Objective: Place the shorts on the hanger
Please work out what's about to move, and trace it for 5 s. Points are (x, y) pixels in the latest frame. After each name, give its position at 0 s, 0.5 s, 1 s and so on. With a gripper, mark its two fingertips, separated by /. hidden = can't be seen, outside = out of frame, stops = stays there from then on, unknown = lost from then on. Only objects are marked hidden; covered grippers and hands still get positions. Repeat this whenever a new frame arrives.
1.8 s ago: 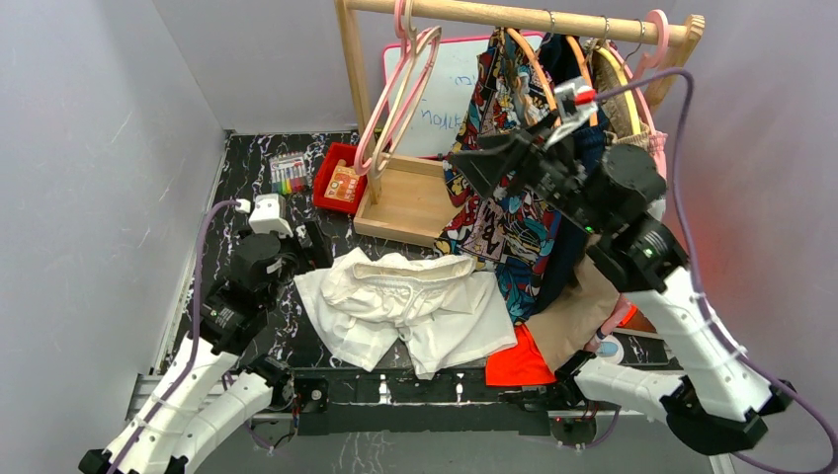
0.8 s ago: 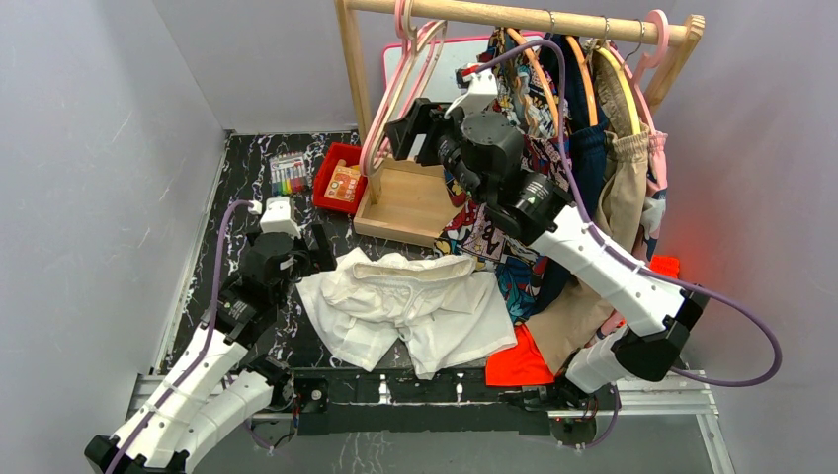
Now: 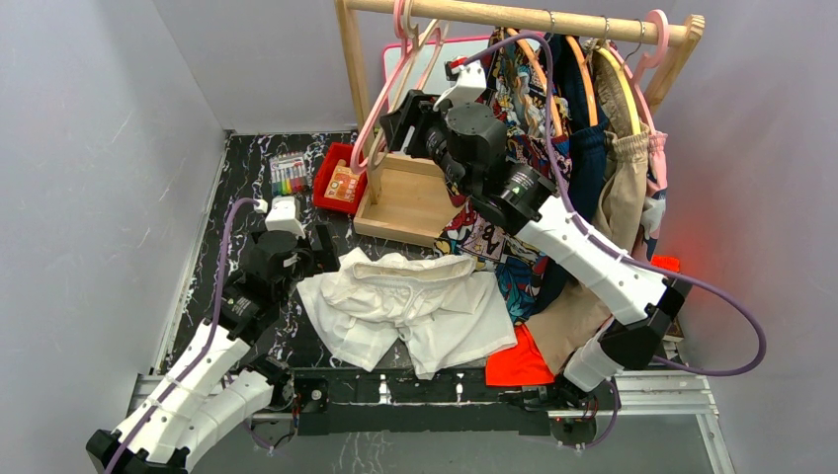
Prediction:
beige hanger: (405, 89) (403, 88) (401, 89) (399, 87) (403, 89) (405, 86) (408, 86) (410, 85) (414, 85) (418, 86) (421, 86)
robot's right gripper: (385, 117)/(414, 118) (394, 118)/(418, 118) (408, 114)/(434, 113) (406, 110)/(443, 108) (385, 119)/(425, 115) (392, 118)/(424, 115) (402, 115)/(429, 112) (400, 119)/(433, 116) (420, 117)/(439, 115) (433, 111)/(451, 110) (432, 106)/(446, 105)

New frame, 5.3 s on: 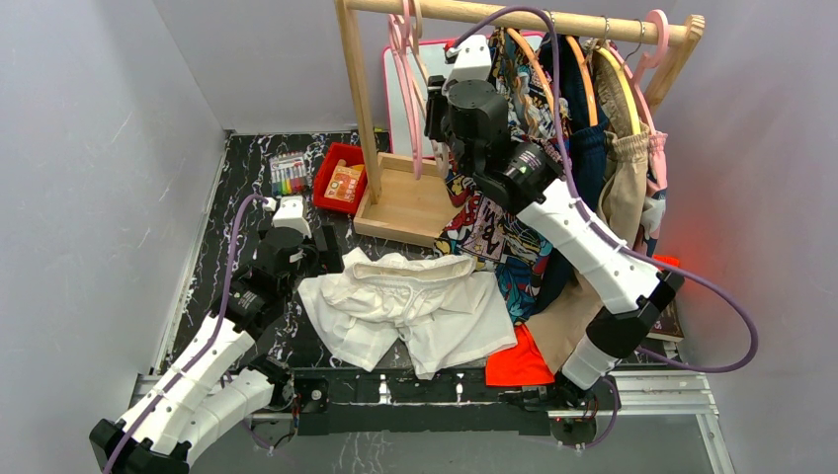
beige hanger: (423, 84) (428, 81) (429, 79) (436, 81) (446, 88) (460, 102) (470, 128) (490, 167) (479, 216) (467, 264) (449, 280)
robot's left gripper: (297, 249)/(339, 246) (298, 249)/(339, 246) (298, 249)/(340, 246) (298, 249)/(339, 246) (298, 249)/(340, 247) (298, 249)/(340, 247) (296, 248)/(338, 246) (287, 248)/(329, 243) (277, 249)/(319, 242) (264, 241)/(308, 232) (287, 224)/(324, 257)
robot's right gripper: (430, 103)/(445, 102) (433, 95)/(442, 94) (432, 95)/(433, 94) (438, 90)/(439, 90) (452, 99)/(453, 99) (465, 112)/(466, 112) (489, 142)/(490, 142) (509, 190)/(510, 189) (512, 240)/(513, 239) (515, 286)/(515, 285) (489, 293)/(489, 292)

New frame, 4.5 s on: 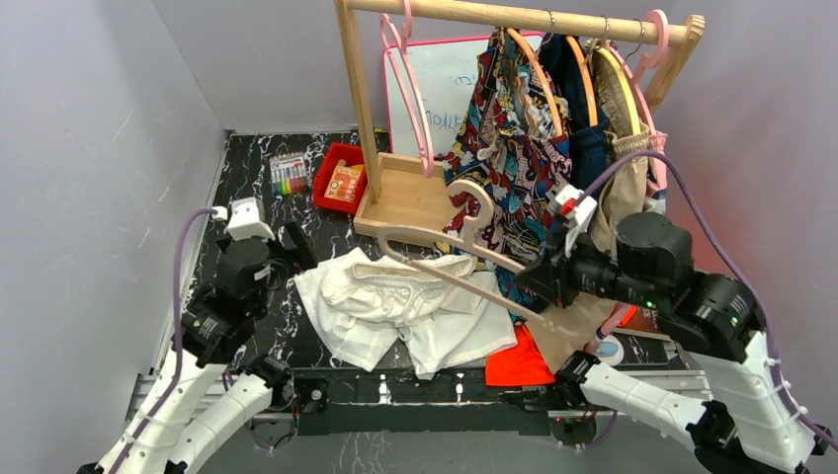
beige hanger: (469, 263) (450, 279) (432, 295) (428, 299) (427, 299) (429, 298) (435, 291) (440, 285) stops
robot's left gripper: (266, 246)/(309, 236) (273, 221)/(314, 239) (357, 239)/(372, 284) (384, 256)/(384, 302) (386, 283)/(385, 291) (386, 286)/(386, 289) (396, 280)/(395, 284) (399, 279)/(399, 282) (401, 281)/(401, 284) (401, 280)/(401, 283) (403, 272)/(402, 286)
robot's right gripper: (514, 275)/(515, 274) (498, 291)/(498, 290) (485, 300)/(485, 299) (481, 300)/(481, 299) (474, 299)/(474, 298) (471, 308)/(473, 285) (446, 288)/(449, 257) (434, 279)/(435, 260) (427, 271)/(427, 263) (427, 274)/(427, 269) (432, 271)/(432, 271)

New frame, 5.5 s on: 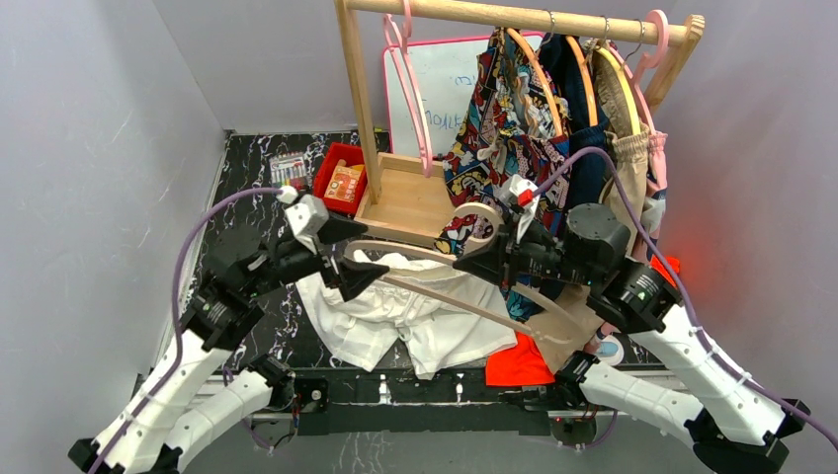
beige hanger: (467, 282) (488, 285) (497, 287) (492, 288) (492, 287) (493, 288) (488, 281) (480, 278) (476, 284) (474, 292) (464, 291)
robot's left gripper: (368, 228)/(389, 266) (306, 235)/(345, 235) (325, 267)/(360, 259) (335, 277)/(360, 271) (343, 273)/(358, 269) (354, 262)/(356, 261) (359, 263)/(361, 263) (357, 264)/(359, 263) (351, 269)/(353, 269) stops
robot's right gripper: (454, 258)/(454, 258) (488, 249)/(488, 249) (483, 265)/(483, 265) (480, 261)/(480, 261) (481, 262)/(481, 262) (482, 262)/(482, 262) (485, 257)/(485, 257) (463, 242)/(463, 242) (466, 264)/(466, 264) (459, 272)/(459, 272) (452, 269)/(452, 269)

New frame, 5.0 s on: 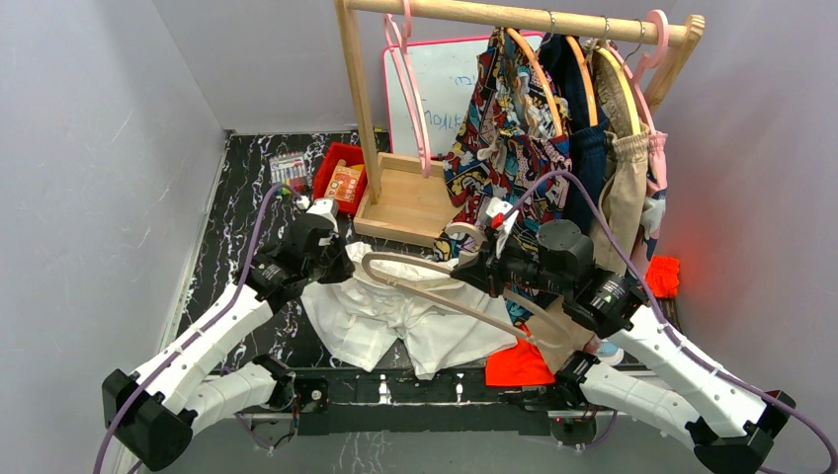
beige hanger: (463, 291) (452, 292) (442, 296) (433, 299) (427, 299) (422, 297) (420, 295) (422, 288) (421, 280) stops
white shorts: (403, 309) (403, 309) (403, 309) (402, 308) (398, 305) (396, 305) (394, 304) (388, 300) (381, 296) stops
robot's left gripper: (350, 266)/(352, 266) (354, 264)/(356, 263) (355, 265)/(357, 265) (359, 254)/(361, 254) (359, 248)/(361, 248) (372, 250)/(373, 250) (366, 251)/(384, 250) (341, 248)/(370, 247) (349, 251)/(377, 250) (359, 253)/(381, 253) (359, 255)/(361, 255)
robot's right gripper: (452, 269)/(452, 269) (446, 271)/(446, 271) (429, 283)/(429, 283) (415, 269)/(415, 269) (407, 286)/(407, 286) (403, 277)/(403, 277) (402, 277)/(402, 277) (409, 272)/(409, 272) (410, 261)/(410, 261) stops

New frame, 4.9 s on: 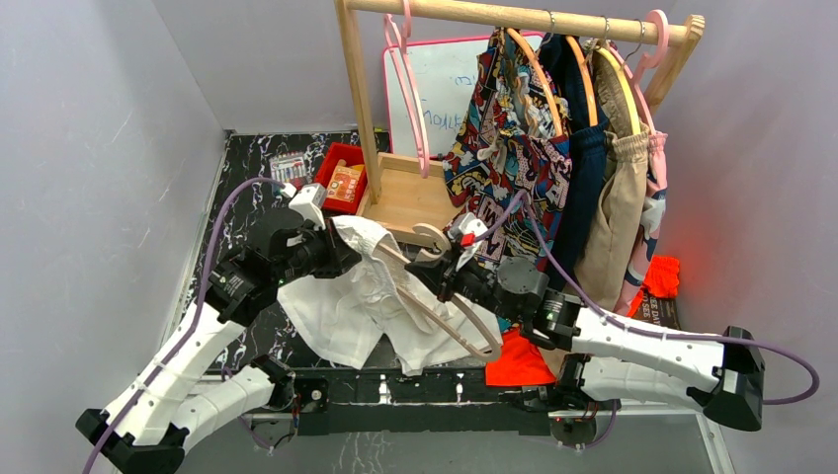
robot's left gripper: (357, 255)/(359, 255) (353, 257)/(355, 257) (366, 257)/(368, 257) (375, 263)/(376, 263) (370, 257)/(371, 258) (379, 262)/(381, 263) (381, 278)/(381, 279) (363, 261)/(380, 272) (356, 253)/(375, 266) (327, 230)/(349, 248) (334, 230)/(349, 238)
robot's right gripper: (408, 260)/(408, 260) (408, 263)/(408, 263) (398, 264)/(398, 264) (393, 257)/(393, 257) (398, 258)/(398, 258) (396, 270)/(396, 270) (390, 257)/(390, 257) (390, 256)/(390, 256) (401, 260)/(401, 260) (412, 260)/(412, 260) (433, 259)/(433, 259)

